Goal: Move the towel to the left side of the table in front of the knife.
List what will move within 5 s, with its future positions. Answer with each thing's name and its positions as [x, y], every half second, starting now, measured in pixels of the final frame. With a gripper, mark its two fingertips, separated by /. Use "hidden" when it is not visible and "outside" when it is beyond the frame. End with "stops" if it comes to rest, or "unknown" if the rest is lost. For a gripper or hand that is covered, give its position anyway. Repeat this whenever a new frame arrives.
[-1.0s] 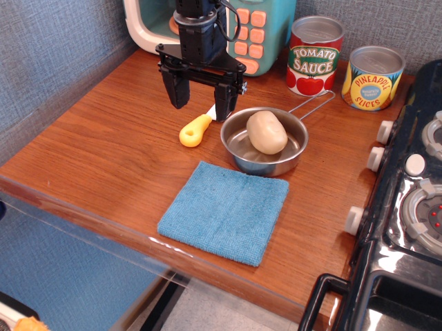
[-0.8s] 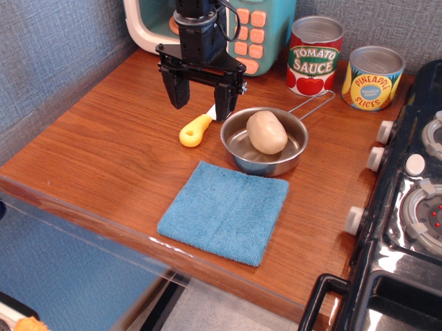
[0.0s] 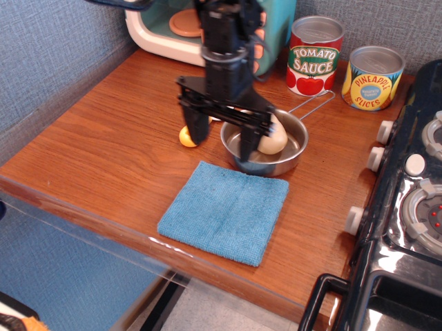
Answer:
blue towel: [225, 212] [225, 212] [225, 212] [228, 206] [228, 205] [214, 207] [168, 201] [145, 186] [115, 172] [114, 166] [114, 161]
black robot gripper: [198, 143]/[244, 161] [207, 186]/[254, 212] [191, 221]/[238, 247] [196, 216]/[242, 237] [197, 217]/[242, 237] [182, 219]/[225, 243] [134, 217]/[175, 239] [111, 195]/[146, 219] [81, 178]/[111, 201] [80, 160]/[112, 182] [79, 142]/[113, 163]

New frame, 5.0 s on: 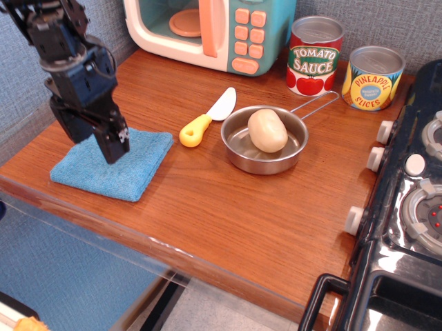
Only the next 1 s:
black robot gripper: [79, 142]/[113, 163] [80, 134]/[116, 153] [84, 132]/[122, 150]

